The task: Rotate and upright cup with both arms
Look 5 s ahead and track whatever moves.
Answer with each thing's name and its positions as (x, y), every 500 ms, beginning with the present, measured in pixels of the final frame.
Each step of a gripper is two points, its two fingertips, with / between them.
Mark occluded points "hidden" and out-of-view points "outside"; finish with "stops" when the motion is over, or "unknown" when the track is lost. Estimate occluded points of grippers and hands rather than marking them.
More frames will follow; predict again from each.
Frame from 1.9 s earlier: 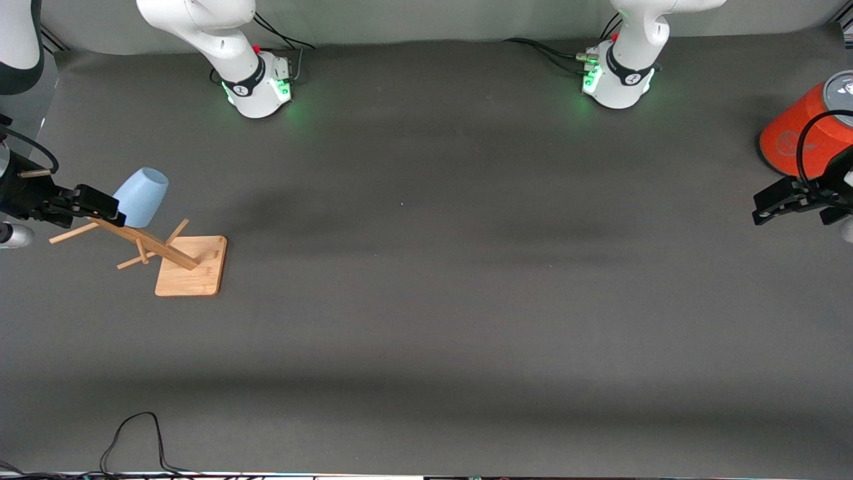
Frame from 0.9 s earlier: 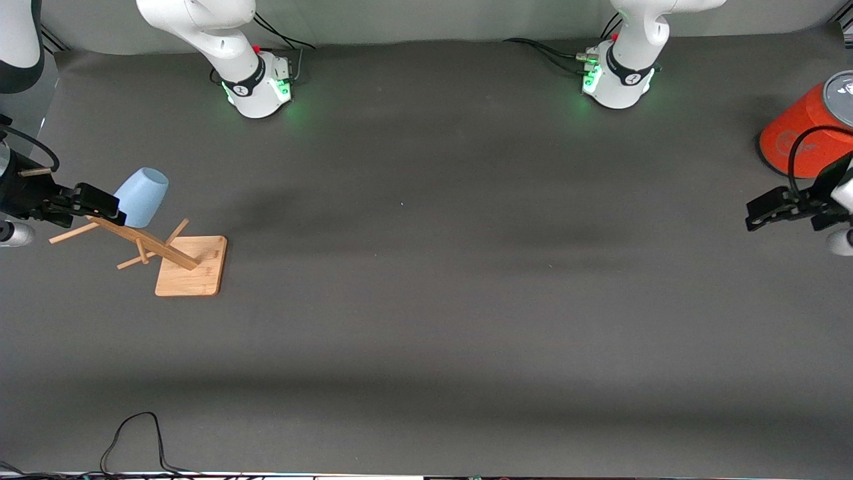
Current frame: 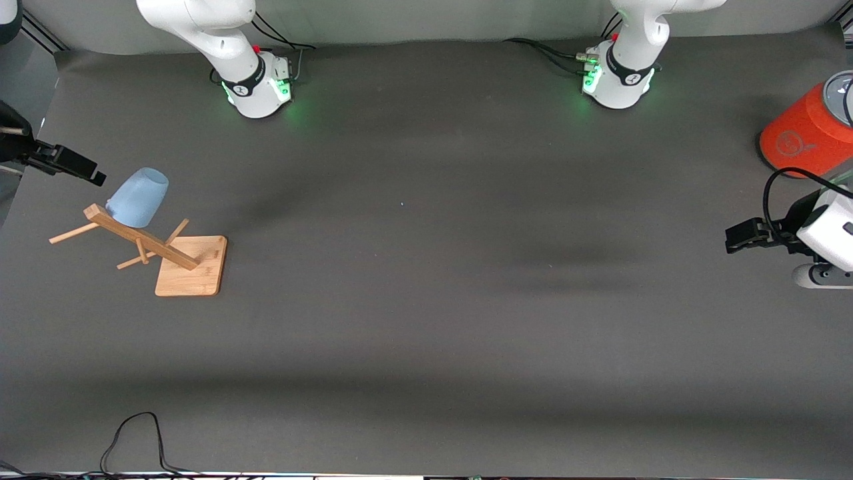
light blue cup: (139, 197) (139, 197) (139, 197) (139, 197) (139, 197) (139, 196) (142, 176) (187, 156) (280, 154) (373, 176) (437, 200)
robot's right gripper: (57, 171)/(101, 181) (75, 157)/(101, 188) (104, 172)/(124, 205) (128, 182)/(147, 213) (132, 186)/(149, 213) (134, 187)/(149, 212) (132, 167)/(148, 193) (181, 143)/(195, 171) (270, 130)/(281, 162) (373, 163)/(379, 197) (436, 187)/(438, 218)

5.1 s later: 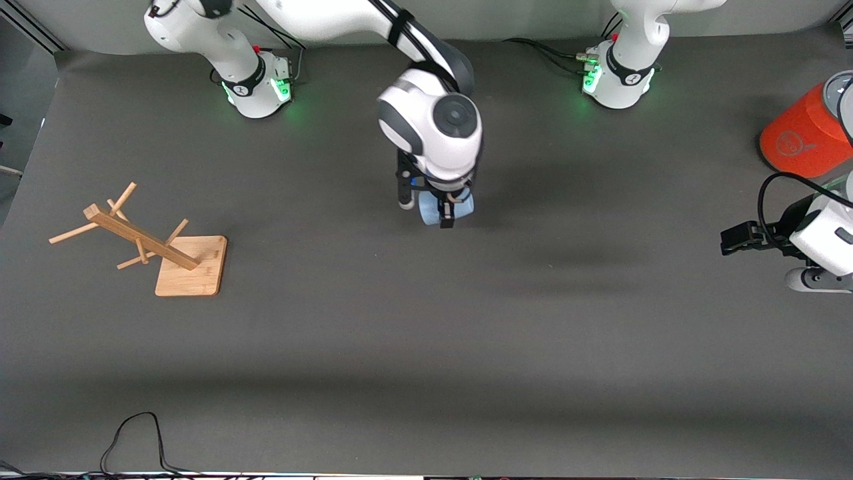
light blue cup: (446, 204) (461, 216) (467, 221) stops
robot's left gripper: (726, 250)/(782, 251) (725, 250)/(782, 251) (725, 250)/(782, 251) (725, 250)/(781, 251) (724, 251)/(780, 251) (723, 251)/(779, 252) (723, 251)/(778, 252) (704, 249)/(759, 252) (626, 237)/(681, 242) (521, 216)/(572, 217) (448, 224)/(487, 227)
robot's right gripper: (442, 193)/(444, 222) (460, 208)/(460, 234) (464, 210)/(464, 235) (463, 209)/(463, 240) (466, 205)/(466, 236) (440, 175)/(443, 212) (346, 172)/(361, 214) (189, 177)/(220, 214) (85, 185)/(127, 206) (60, 206)/(109, 210) (56, 214)/(108, 213)

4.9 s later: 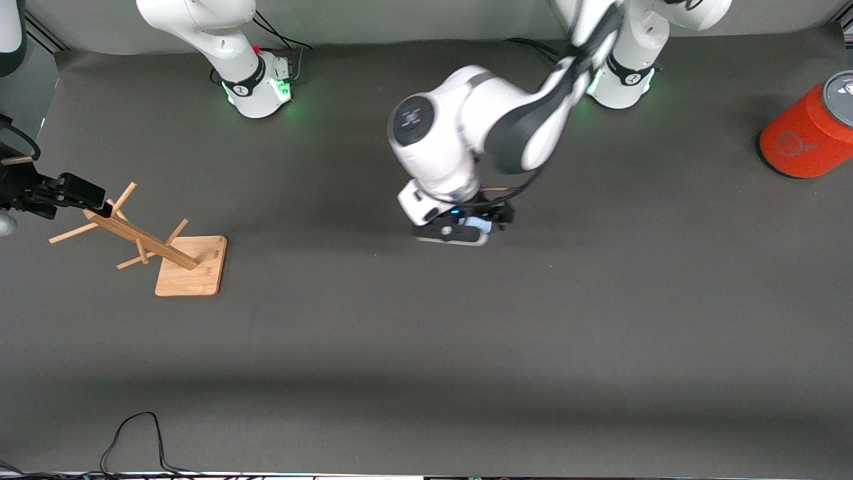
light blue cup: (468, 221) (468, 221) (468, 221) (468, 221) (468, 221) (470, 221) (481, 223) (474, 224) (465, 242) (465, 262) (470, 273)
robot's left gripper: (460, 223)/(502, 226) (426, 227)/(460, 232) (436, 229)/(464, 241) (444, 230)/(464, 246) (452, 235)/(469, 250) (461, 239)/(470, 247) (471, 240)/(472, 240) (467, 240)/(468, 241) (467, 256)/(468, 256) (482, 272)/(484, 272) (487, 281)/(489, 281)

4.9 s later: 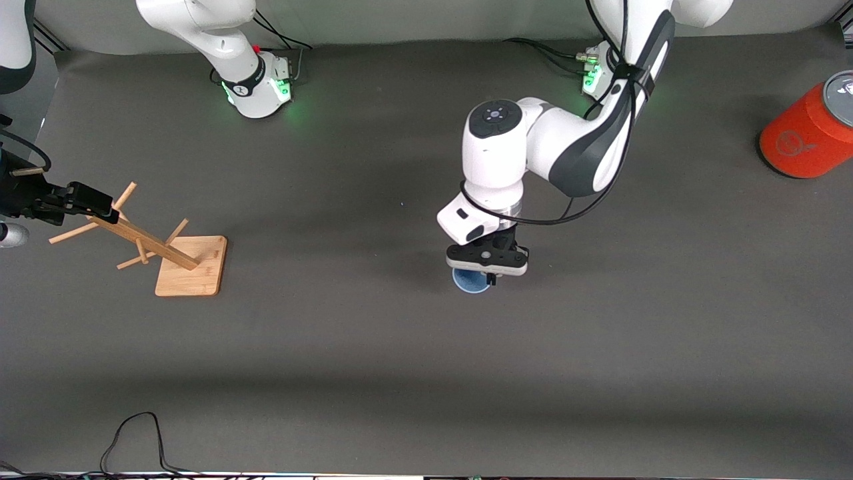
light blue cup: (471, 273) (468, 271) (454, 254) (445, 243) (448, 238) stops
robot's left gripper: (489, 281)/(491, 281) (485, 276)/(487, 276) (465, 253)/(467, 253) (460, 246)/(462, 246) (453, 245)/(471, 243) (443, 244)/(480, 240) (448, 254)/(489, 251) (492, 269)/(540, 269) (596, 280)/(650, 286) (664, 272)/(722, 283) (694, 247)/(755, 259)

